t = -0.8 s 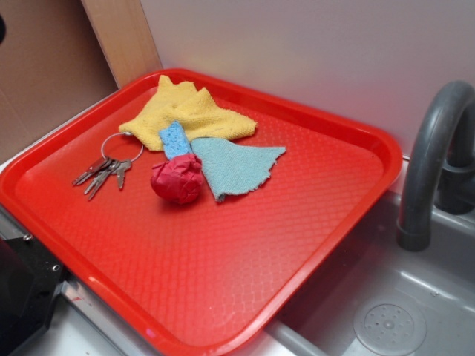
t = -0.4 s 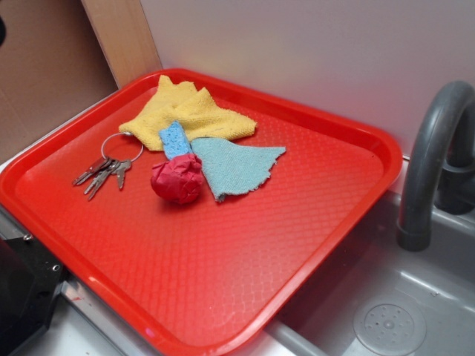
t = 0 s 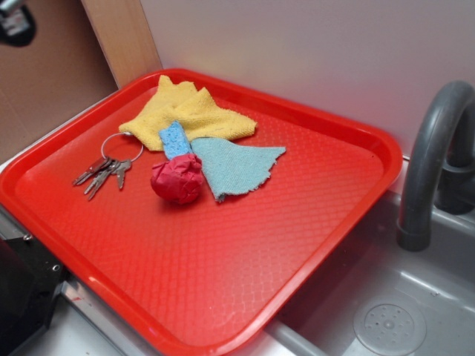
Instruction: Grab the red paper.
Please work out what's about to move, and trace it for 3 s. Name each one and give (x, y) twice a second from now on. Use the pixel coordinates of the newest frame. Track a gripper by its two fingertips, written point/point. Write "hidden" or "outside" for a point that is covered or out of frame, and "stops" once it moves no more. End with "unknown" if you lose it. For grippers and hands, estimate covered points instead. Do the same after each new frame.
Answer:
crumpled red paper ball: (177, 179) (177, 179) (177, 179) (171, 184) (162, 181) (138, 139) (91, 70)
black robot gripper: outside outside (165, 153)/(209, 160) (160, 162)/(201, 174) (152, 164)/(188, 178) (128, 124)/(161, 133) (77, 56)/(116, 58)

